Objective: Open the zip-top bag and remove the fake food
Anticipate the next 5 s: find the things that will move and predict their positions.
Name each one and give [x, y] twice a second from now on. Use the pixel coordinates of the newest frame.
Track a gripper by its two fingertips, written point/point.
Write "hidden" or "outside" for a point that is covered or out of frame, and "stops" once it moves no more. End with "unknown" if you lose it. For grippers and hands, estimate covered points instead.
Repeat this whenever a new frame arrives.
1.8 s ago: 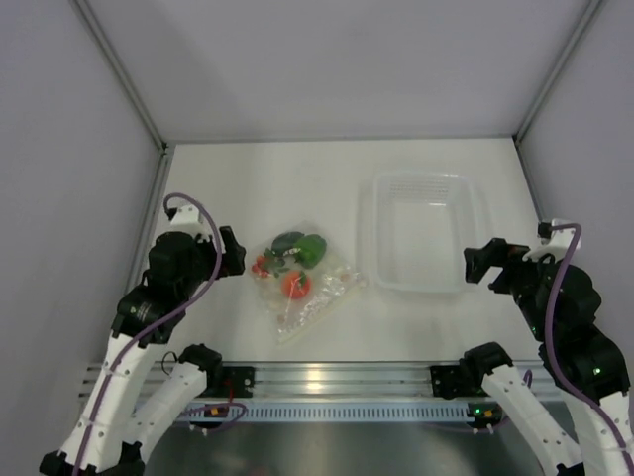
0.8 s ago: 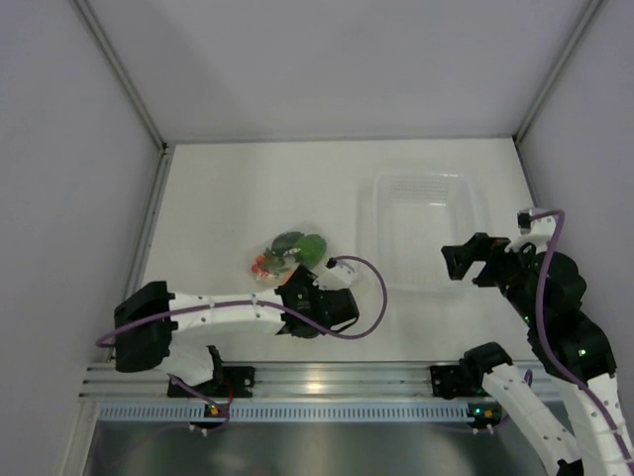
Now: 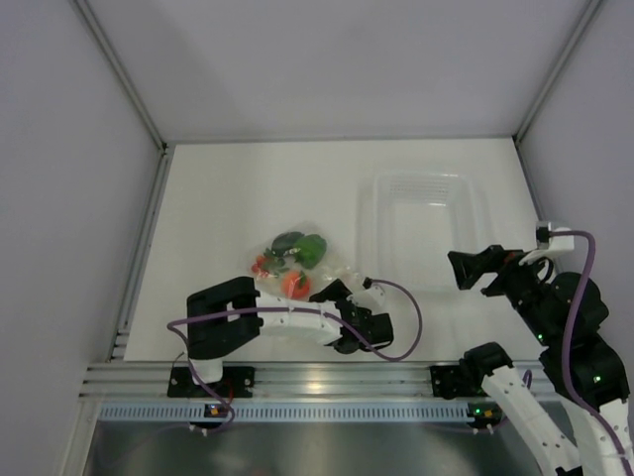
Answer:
clear polka-dot zip-top bag: [303, 280] [298, 274] [295, 276] [302, 278] [334, 318] [347, 338] [351, 340] [354, 314] [354, 294] [349, 288] [359, 300]
green bell pepper: [310, 251] [304, 245] [303, 249] [309, 252] [347, 305] [374, 324] [386, 326] [393, 303] [393, 290] [389, 284] [398, 300]
orange-red tomato: [295, 285] [290, 276] [286, 276] hidden [324, 356] [331, 363] [332, 361] [337, 331] [339, 312] [338, 303] [342, 312]
dark green avocado: [287, 243] [281, 239] [281, 245] [295, 251] [338, 318] [360, 341] [367, 342] [371, 317] [371, 302] [369, 296] [375, 311]
small red fruit cluster with leaves: [266, 265] [261, 260] [262, 266] hidden [315, 368] [320, 372] [320, 370] [326, 338] [330, 317] [331, 308] [334, 318]
robot's left gripper: [312, 297]/[331, 317] [305, 289]/[321, 303] [312, 299]/[312, 299] [319, 284]/[319, 284] [334, 299]/[334, 299] [341, 331]/[341, 331] [349, 333]/[349, 333] [343, 303]/[344, 311] [323, 247]/[344, 281] [345, 253]/[347, 257] [354, 271]/[354, 271]
robot's right gripper: [451, 251]/[487, 249] [451, 251]/[487, 249] [452, 250]/[488, 248] [430, 255]/[462, 244] [406, 298]/[418, 257] [396, 299]/[398, 261] [384, 310]/[380, 291] [380, 284]/[380, 283] [357, 255]/[357, 255] [353, 254]/[353, 254] [364, 268]/[365, 264]

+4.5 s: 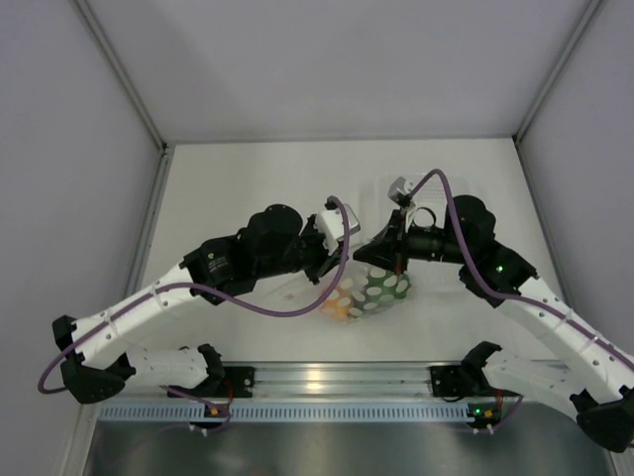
clear polka-dot zip-top bag: [349, 288] [359, 300] [360, 304] [359, 306] [345, 296] [336, 297] [335, 302] [336, 305] [338, 306] [339, 306] [344, 306]
green bell pepper: [389, 284] [398, 300] [399, 306] [396, 310] [381, 299] [372, 305] [372, 311] [374, 312] [376, 313] [378, 312] [383, 312]
orange-red tomato: [338, 302] [342, 312] [343, 316] [340, 318] [325, 311] [316, 310] [316, 311] [317, 314] [319, 316] [321, 317] [326, 316]
dark green avocado: [369, 296] [375, 311] [376, 317] [373, 320] [357, 309] [347, 312] [347, 316] [349, 317] [351, 318] [353, 318] [359, 318]
small red fruit cluster with leaves: [331, 308] [334, 318] [335, 322] [332, 324] [317, 316] [308, 315] [308, 316] [309, 319] [311, 321] [313, 322] [317, 320]
robot's left gripper: [345, 253]/[347, 257] [354, 271]/[354, 271] [358, 286]/[358, 286] [357, 287]/[357, 287] [346, 275]/[346, 277] [338, 254]/[345, 273] [345, 252]/[347, 264] [352, 263]/[352, 272] [353, 265]/[353, 273] [357, 263]/[357, 272] [356, 258]/[357, 279]
robot's right gripper: [353, 254]/[353, 254] [364, 268]/[365, 264] [371, 277]/[371, 273] [372, 279]/[372, 278] [361, 264]/[361, 264] [341, 268]/[341, 268] [343, 276]/[343, 276] [344, 274]/[344, 274] [347, 276]/[347, 276] stops

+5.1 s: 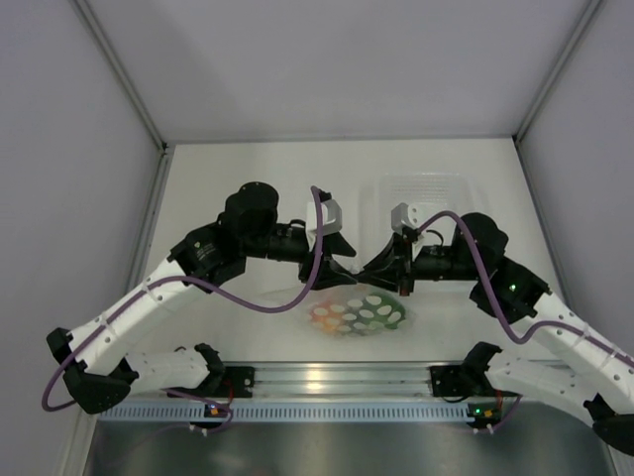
clear polka-dot zip-top bag: [346, 306] [347, 307] [347, 307] [361, 305] [378, 301] [397, 303] [393, 305] [388, 310] [385, 308] [375, 308] [338, 260]
green bell pepper: [385, 312] [387, 313] [386, 309] [400, 306] [418, 303] [439, 308] [432, 315] [424, 323] [421, 319] [418, 325] [374, 268]
orange-red tomato: [328, 315] [330, 317] [329, 317] [340, 315] [355, 313] [371, 315] [368, 313] [360, 319] [357, 317] [355, 320] [317, 274]
dark green avocado: [361, 317] [361, 319] [361, 316] [373, 315] [390, 314] [408, 319] [404, 320] [396, 327] [393, 324] [390, 329] [352, 277]
small red fruit cluster with leaves: [319, 319] [321, 321] [320, 320] [332, 320] [348, 320] [366, 324] [366, 323] [360, 329] [359, 328] [358, 333] [316, 284]
robot's left gripper: [356, 255]/[358, 280] [356, 265]/[357, 277] [357, 269]/[358, 274] [353, 270]/[354, 273] [321, 286]/[321, 290] [306, 293]/[307, 297] [309, 272]/[319, 311] [321, 242]/[335, 278] [337, 254]/[344, 283] [348, 272]/[348, 273] [318, 230]/[318, 230]
robot's right gripper: [352, 276]/[352, 276] [352, 277]/[352, 276] [352, 276]/[352, 276] [356, 274]/[356, 274] [374, 265]/[374, 264] [430, 263]/[430, 263] [412, 277]/[412, 277] [398, 278]/[398, 277] [395, 279]/[395, 279] [393, 277]/[393, 277] [366, 239]/[367, 237]

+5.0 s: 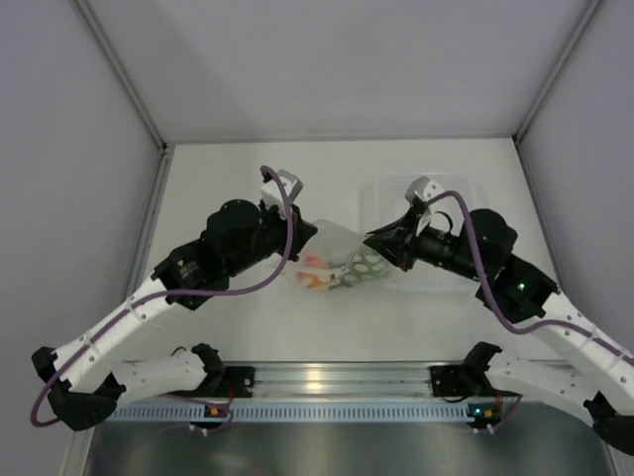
clear polka-dot zip-top bag: [335, 257] [291, 248] [294, 250] [302, 249] [313, 246] [318, 247] [319, 254] [336, 254] [322, 269] [317, 275] [311, 280]
green bell pepper: [371, 264] [290, 240] [289, 244] [294, 245] [301, 241] [308, 239] [314, 245] [335, 245] [313, 259] [311, 263] [306, 265]
orange-red tomato: [314, 271] [278, 282] [291, 288] [296, 284] [304, 280] [309, 279] [307, 287] [335, 287] [329, 294] [327, 296] [321, 293]
dark green avocado: [349, 273] hidden [288, 265] [293, 263] [296, 261] [301, 260] [304, 266] [330, 265] [307, 282] [303, 286] [299, 290]
small red fruit cluster with leaves: [313, 281] [269, 290] [286, 300] [288, 297] [295, 293] [300, 292] [294, 297] [327, 299] [314, 310] [312, 311] [304, 311]
robot's left gripper: [315, 228]/[315, 228] [288, 225]/[288, 225] [291, 227]/[291, 227] [307, 224]/[307, 224] [292, 222]/[292, 222] [288, 226]/[288, 226] [312, 230]/[312, 230] [322, 228]/[322, 228] [302, 246]/[302, 246] [295, 253]/[295, 253] [290, 259]/[290, 259]
robot's right gripper: [363, 238]/[365, 235] [342, 237]/[360, 232] [318, 241]/[334, 239] [313, 234]/[320, 233] [351, 232]/[352, 232] [367, 236]/[370, 235] [358, 225]/[364, 222] [334, 236]/[341, 234] [325, 249]/[337, 244] [300, 259]/[318, 252] [294, 264]/[318, 259]

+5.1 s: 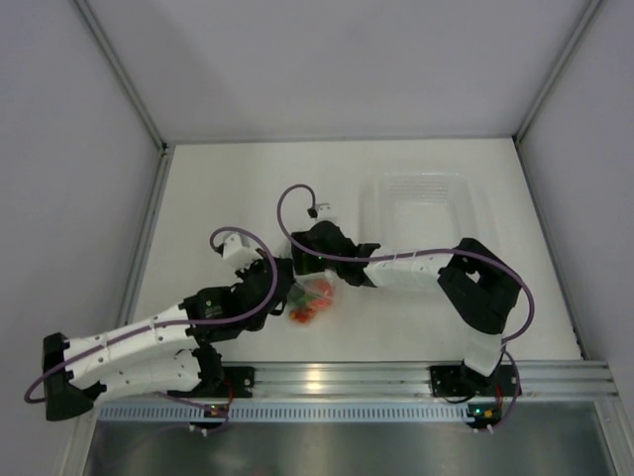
clear polka-dot zip-top bag: [309, 282] [305, 278] [302, 278] [304, 277] [310, 274] [316, 275] [319, 269] [300, 256] [279, 263] [291, 261] [302, 262]
green bell pepper: [304, 266] [299, 264] [295, 264] [299, 262] [303, 261] [302, 259] [315, 238] [401, 212] [419, 233] [424, 232] [424, 232]
orange-red tomato: [319, 293] [316, 288] [315, 285] [318, 288] [325, 288] [334, 289] [332, 288] [306, 281] [271, 284] [280, 285] [301, 285]
dark green avocado: [298, 291] [295, 289] [293, 288] [295, 287] [303, 284] [312, 281] [313, 271] [290, 266] [259, 270] [268, 270] [289, 267]
small red fruit cluster with leaves: [302, 310] [303, 306] [301, 305] [301, 306] [309, 305] [318, 305] [317, 305] [294, 297] [250, 293] [258, 292] [278, 291]
robot's left gripper: [289, 260]/[289, 260] [286, 262]/[286, 262] [275, 266]/[275, 266] [274, 261]/[274, 261] [275, 259]/[275, 259] [280, 260]/[280, 260] [278, 256]/[278, 256] [259, 234]/[259, 234] [277, 235]/[277, 235] [302, 235]/[302, 235] [313, 234]/[313, 234]
robot's right gripper: [291, 262]/[316, 257] [283, 260]/[310, 255] [282, 257]/[303, 253] [298, 258]/[321, 252] [302, 256]/[324, 246] [299, 256]/[320, 243] [312, 236]/[335, 222] [400, 200]/[427, 199] [406, 225]/[437, 227] [362, 229]/[385, 224] [313, 263]/[326, 258]

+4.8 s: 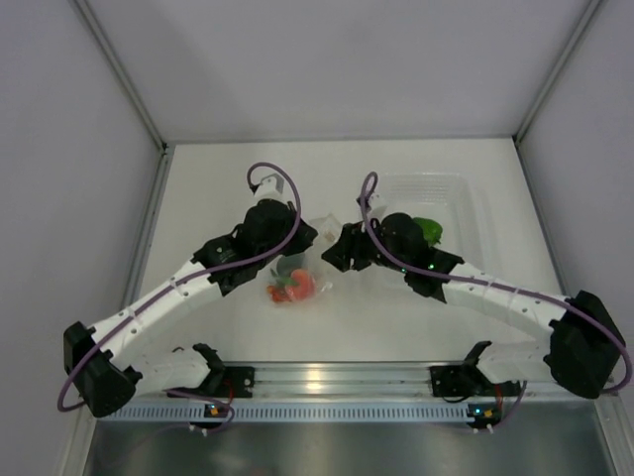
clear polka-dot zip-top bag: [302, 260] [301, 265] [300, 266] [293, 269] [289, 272] [298, 273] [303, 272] stops
orange-red tomato: [300, 285] [301, 287] [296, 288] [287, 290] [288, 289] [300, 282] [316, 268] [357, 251] [419, 237] [445, 246] hidden
dark green avocado: [288, 266] [289, 270] [285, 273] [280, 276] [278, 280] [289, 278] [298, 274] [301, 271] stops
robot's left gripper: [314, 232]/[314, 232] [310, 237]/[310, 237] [294, 233]/[294, 233] [285, 241]/[285, 241] [278, 244]/[278, 244] [279, 251]/[279, 251] [279, 254]/[279, 254] [279, 257]/[279, 257] [277, 254]/[277, 254] [279, 255]/[279, 255] [282, 248]/[282, 248]
robot's right gripper: [323, 255]/[335, 249] [304, 266]/[318, 262] [297, 278]/[311, 276] [275, 286]/[300, 280] [275, 293]/[299, 285] [285, 283]/[310, 274] [296, 261]/[322, 250] [356, 204]/[385, 200] [438, 224]/[465, 230] [429, 212]/[464, 219] [373, 223]/[408, 220]

